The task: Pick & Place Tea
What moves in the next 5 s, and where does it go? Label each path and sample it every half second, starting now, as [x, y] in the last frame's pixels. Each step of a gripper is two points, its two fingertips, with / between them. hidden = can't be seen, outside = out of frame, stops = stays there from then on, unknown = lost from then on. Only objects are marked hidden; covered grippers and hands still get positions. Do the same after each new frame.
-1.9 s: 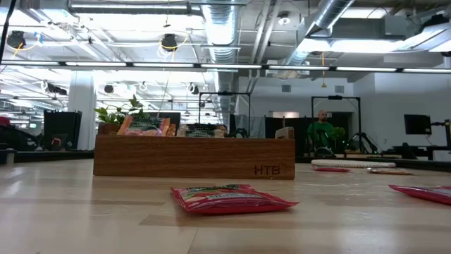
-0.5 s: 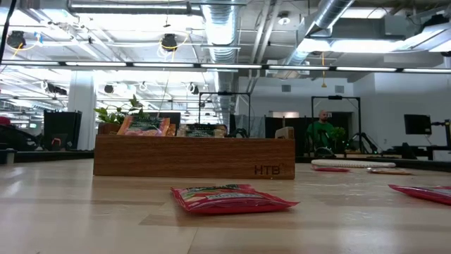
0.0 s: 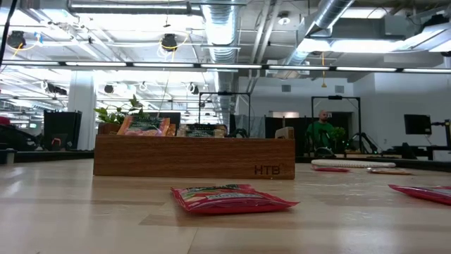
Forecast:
beige tea packet: hidden hidden hidden [183, 32] [173, 108] [183, 102] [193, 102] [200, 105] [197, 116] [191, 124] [194, 125]
robot's left gripper: outside outside outside [183, 15]/[183, 15] [170, 93]/[170, 93] [194, 67]/[194, 67] [200, 87]/[200, 87] [199, 88]/[199, 88] [198, 99]/[198, 99] [188, 107]/[188, 107] [192, 109]/[192, 109]

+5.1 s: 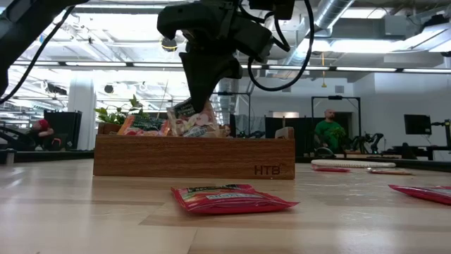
beige tea packet: [195, 126] [198, 139] stops
robot's left gripper: [194, 110]/[194, 110] [200, 111]/[196, 110] [201, 81]/[197, 77] [214, 94]/[215, 93] [203, 112]/[204, 112] [208, 113]/[210, 112] [189, 76]/[189, 74] [158, 9]/[160, 4] [117, 21]/[119, 14] [102, 24]/[103, 17] [103, 23]/[105, 16]
robot's right gripper: outside outside outside outside outside outside outside outside [373, 69]/[375, 70] [374, 121]/[378, 123] [384, 145]/[392, 146]

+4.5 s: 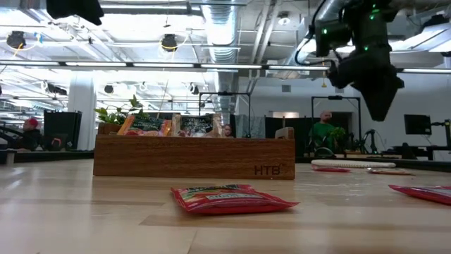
beige tea packet: [390, 171] [390, 171] [390, 171] [388, 171] [388, 171] [391, 171] [390, 171] [393, 170] [402, 170] [398, 150] [351, 90]
robot's left gripper: [102, 24]/[103, 17] [103, 23]/[105, 16] [112, 17]/[113, 10] [116, 22]/[118, 15] [122, 25]/[124, 18] [125, 31]/[126, 24] [126, 30]/[127, 23] [126, 30]/[127, 23] [126, 30]/[127, 23] [127, 23]/[127, 15] outside
robot's right gripper: [374, 121]/[378, 123] [384, 145]/[392, 146] [390, 168]/[398, 168] [390, 175]/[396, 175] [395, 172]/[395, 172] [402, 171]/[402, 171] [387, 159]/[392, 158] [408, 179]/[412, 177] [412, 180]/[412, 180] [415, 152]/[415, 152] [361, 74]/[361, 74]

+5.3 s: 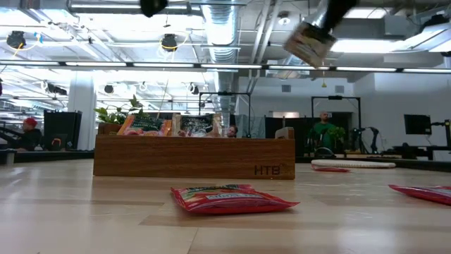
beige tea packet: [310, 44] [277, 24] [245, 4] [233, 0] [227, 0] [234, 0] [220, 24] [209, 53] [201, 83] [197, 105] [198, 115]
robot's left gripper: outside outside outside outside outside outside [240, 13]/[240, 13] [220, 39]/[220, 39] [213, 60]/[213, 60] [209, 87]/[209, 87] [215, 101]/[215, 101]
robot's right gripper: [322, 37]/[322, 37] [265, 1]/[265, 1] outside outside outside outside [281, 7]/[280, 8] outside outside outside outside

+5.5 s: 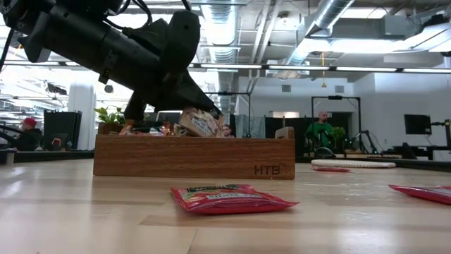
beige tea packet: [199, 126] [200, 124] [206, 117] [200, 135] stops
robot's left gripper: [214, 105]/[214, 105] [215, 103]/[215, 103] [220, 96]/[220, 96] [215, 104]/[222, 100] [219, 48]/[227, 43] [173, 25]/[179, 17] [133, 37]/[137, 28] [122, 48]/[125, 41] [119, 51]/[121, 44] stops
robot's right gripper: outside outside outside outside outside [331, 22]/[331, 24] [328, 93]/[328, 93] [322, 120]/[324, 121] [319, 134]/[324, 135] [326, 160]/[329, 158] [317, 164]/[322, 162]

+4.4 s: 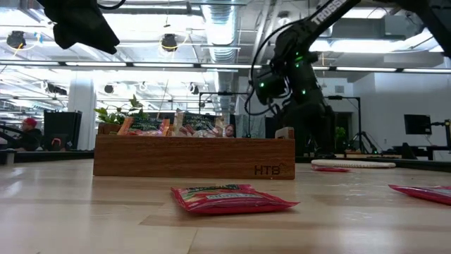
red tea packet: [331, 169] [331, 169] [331, 169] [334, 169] [342, 168] [339, 167] [336, 167] [319, 146] [290, 99] [276, 81] [265, 71]
robot's left gripper: [117, 52]/[119, 44] [117, 52]/[119, 44] [117, 52]/[119, 44] [117, 52]/[119, 44] [117, 52]/[119, 44] [117, 52]/[119, 44] [117, 52]/[119, 44] [103, 57]/[103, 48] [91, 69]/[91, 62] stops
robot's right gripper: [325, 155]/[329, 154] [318, 164]/[322, 162] [320, 163]/[325, 162] [337, 173]/[342, 171] [338, 175]/[342, 174] [340, 175]/[340, 175] [339, 169]/[339, 169] [317, 133]/[317, 133] [288, 77]/[288, 77] [278, 55]/[278, 55] [273, 51]/[273, 51]

